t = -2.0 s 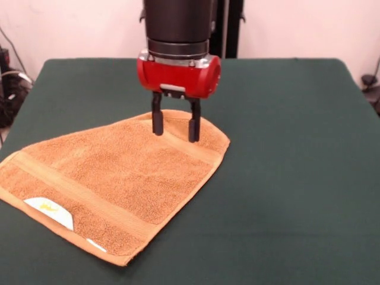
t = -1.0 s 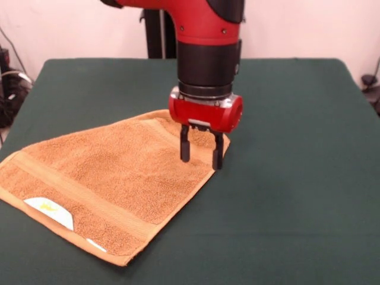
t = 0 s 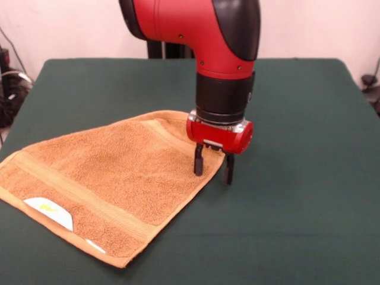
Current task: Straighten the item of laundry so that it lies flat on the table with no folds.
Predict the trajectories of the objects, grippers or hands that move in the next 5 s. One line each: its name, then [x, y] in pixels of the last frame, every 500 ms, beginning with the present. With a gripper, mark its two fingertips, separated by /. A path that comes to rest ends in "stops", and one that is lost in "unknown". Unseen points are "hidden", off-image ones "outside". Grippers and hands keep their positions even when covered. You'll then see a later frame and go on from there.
red gripper with black fingers: [198, 175]/[227, 184] [200, 176]/[220, 184] [202, 178]/[209, 181] [210, 174]/[218, 177] [264, 140]/[272, 144] [284, 113]/[301, 121] [244, 104]/[269, 118] [175, 106]/[194, 123] [136, 125]/[152, 142] [151, 149]/[169, 164] [165, 157]/[184, 172]

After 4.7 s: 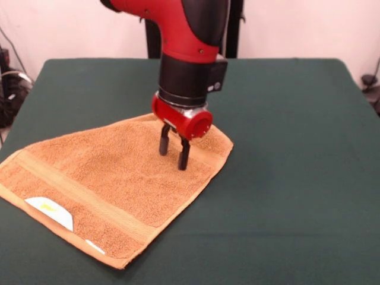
orange towel: [113, 180] [113, 180] [113, 180] [113, 181] [113, 181] [126, 179] [194, 169] [217, 170] [192, 189] [183, 212] [185, 222]
red gripper with black fingers: [163, 154]/[182, 170] [167, 158]/[186, 173] [169, 160]/[187, 175] [171, 163]/[182, 173] [172, 164]/[179, 171] [185, 160]/[192, 168] [248, 149]/[255, 157] [267, 152]/[275, 160] [237, 189]/[246, 197] [224, 223]/[235, 232] [222, 239]/[252, 250]

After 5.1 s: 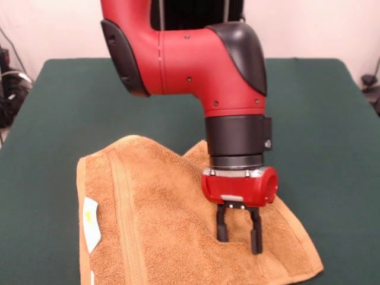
red gripper with black fingers: [223, 241]/[257, 253] [223, 242]/[256, 254] [199, 217]/[229, 227] [168, 172]/[194, 184] [154, 138]/[181, 151] [197, 138]/[229, 148] [218, 139]/[251, 149] [204, 122]/[233, 132] [189, 117]/[214, 128] [186, 130]/[209, 141] [189, 142]/[210, 153]

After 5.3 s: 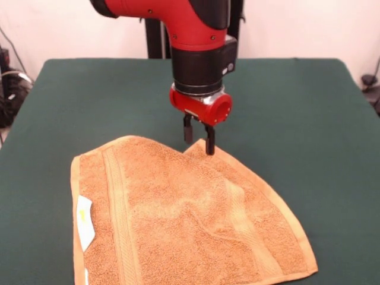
orange towel: [181, 223] [181, 223] [181, 223] [181, 222] [180, 221] [186, 210] [204, 174] [181, 153] [158, 167] [153, 170] [153, 170]
red gripper with black fingers: [188, 142]/[210, 154] [191, 149]/[212, 161] [191, 151]/[212, 163] [194, 152]/[206, 160] [195, 151]/[203, 157] [211, 118]/[219, 125] [232, 64]/[241, 71] [170, 41]/[177, 46] [116, 54]/[129, 60] [142, 56]/[157, 62] [140, 51]/[159, 54]

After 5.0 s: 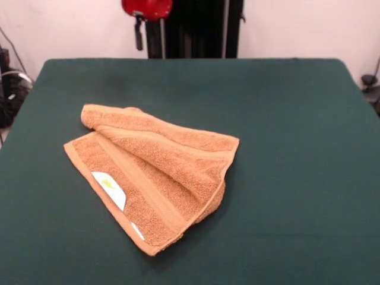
red gripper with black fingers: [140, 50]/[159, 53] [76, 26]/[86, 30] [60, 44]/[72, 49] [70, 69]/[84, 73] [71, 84]/[87, 86] [60, 95]/[76, 97] [59, 103]/[76, 105] [83, 109]/[103, 112] [94, 120]/[114, 124] [98, 129]/[117, 133] [97, 129]/[116, 133]

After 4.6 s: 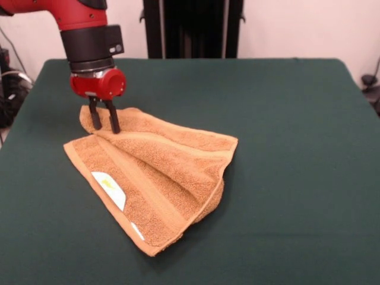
red gripper with black fingers: [97, 129]/[116, 133] [97, 129]/[116, 133] [96, 128]/[115, 132] [85, 123]/[105, 126] [65, 114]/[86, 118] [53, 109]/[74, 113] [56, 108]/[77, 113] [62, 111]/[83, 115] [75, 118]/[92, 123] [86, 123]/[102, 127] [98, 125]/[107, 128]

